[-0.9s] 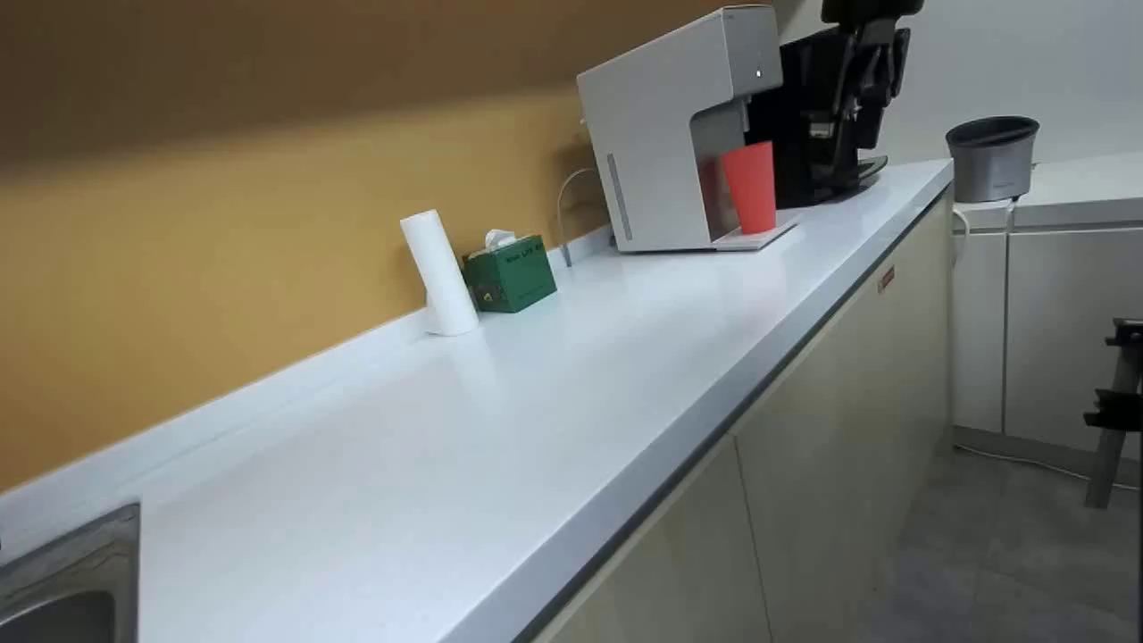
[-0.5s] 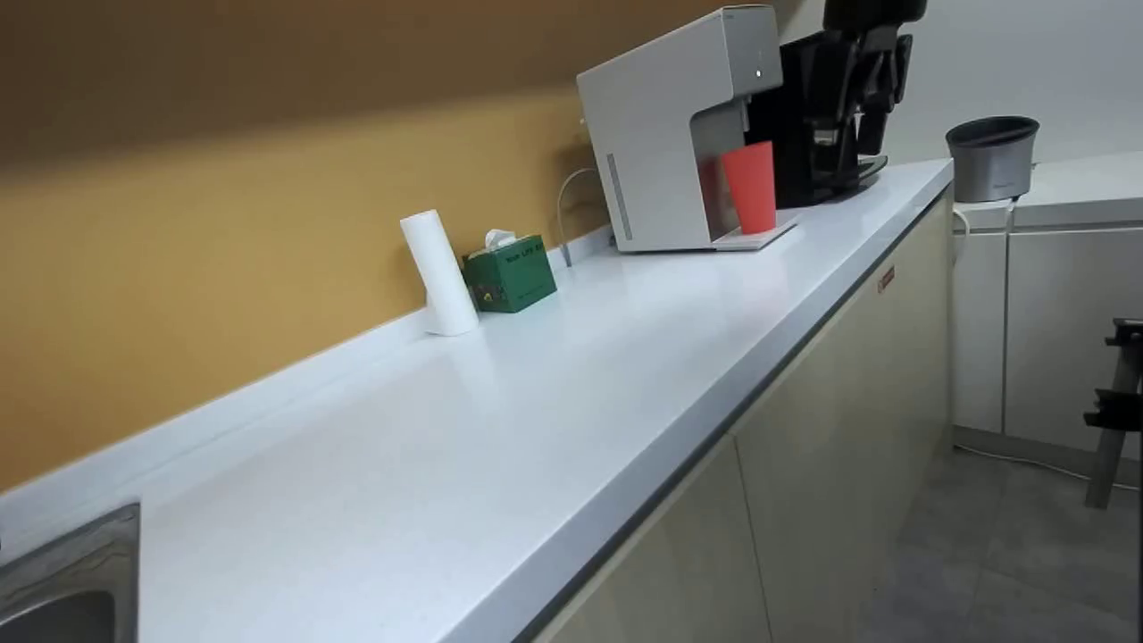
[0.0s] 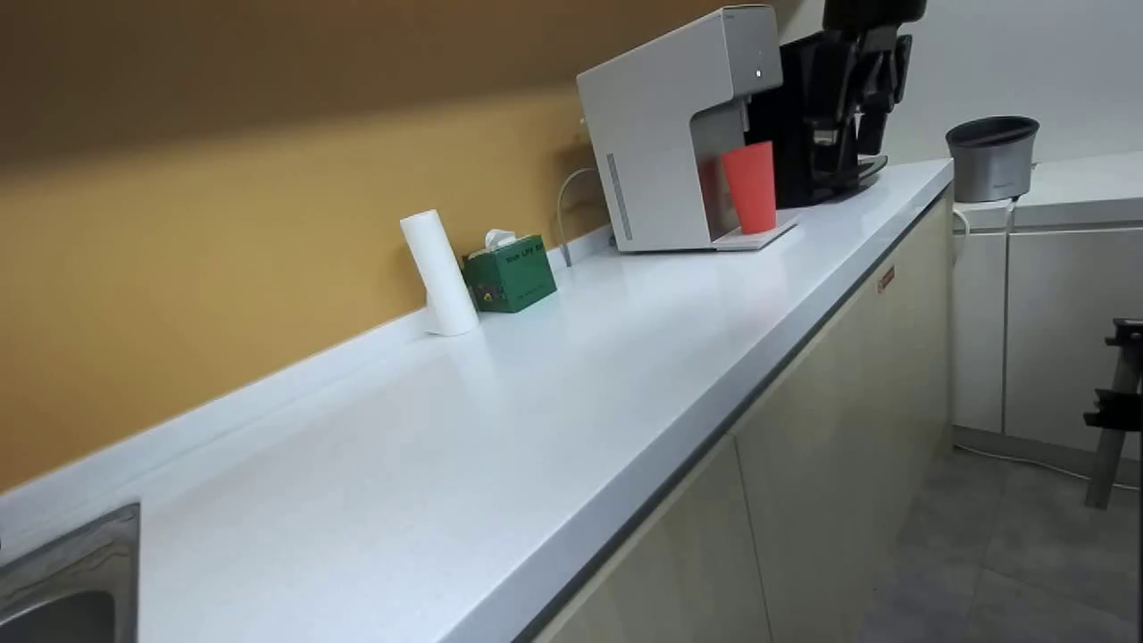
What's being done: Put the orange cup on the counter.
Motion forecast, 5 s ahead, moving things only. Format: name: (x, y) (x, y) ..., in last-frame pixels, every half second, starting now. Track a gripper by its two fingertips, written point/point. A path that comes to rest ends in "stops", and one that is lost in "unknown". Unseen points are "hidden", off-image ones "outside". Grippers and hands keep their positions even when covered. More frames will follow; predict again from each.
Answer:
gripper: (860, 152)/(824, 170) (854, 119)/(810, 139) (850, 98)/(800, 121) (838, 101)/(787, 125) (828, 110)/(778, 131) (786, 128)/(743, 146) (811, 92)/(769, 111) (809, 95)/(767, 113) (810, 111)/(767, 127) (808, 130)/(771, 147) (795, 160)/(763, 176)

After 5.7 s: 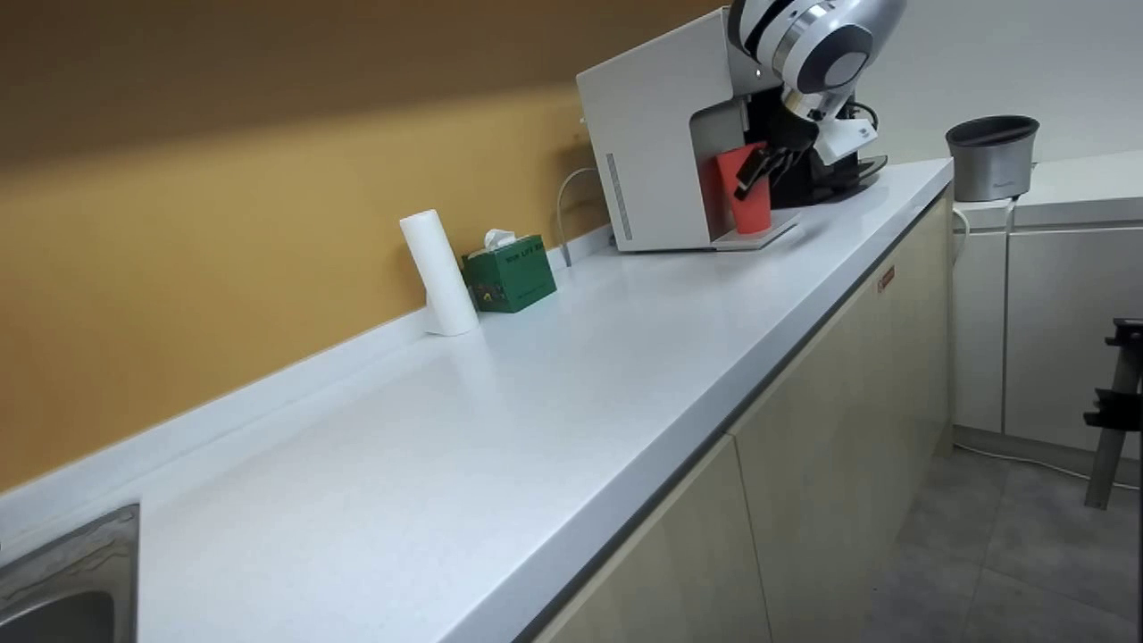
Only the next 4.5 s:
orange cup: (746, 188) (747, 187) (761, 181) (787, 165) (804, 178) (820, 190) stops
gripper: (768, 181)/(741, 195) (761, 187)/(741, 198) (774, 183)/(753, 195) (806, 164)/(780, 178) (830, 175)/(799, 185) (839, 192)/(808, 203) (839, 196)/(809, 209) (847, 194)/(808, 212) (865, 191)/(821, 213) (865, 203)/(815, 225)

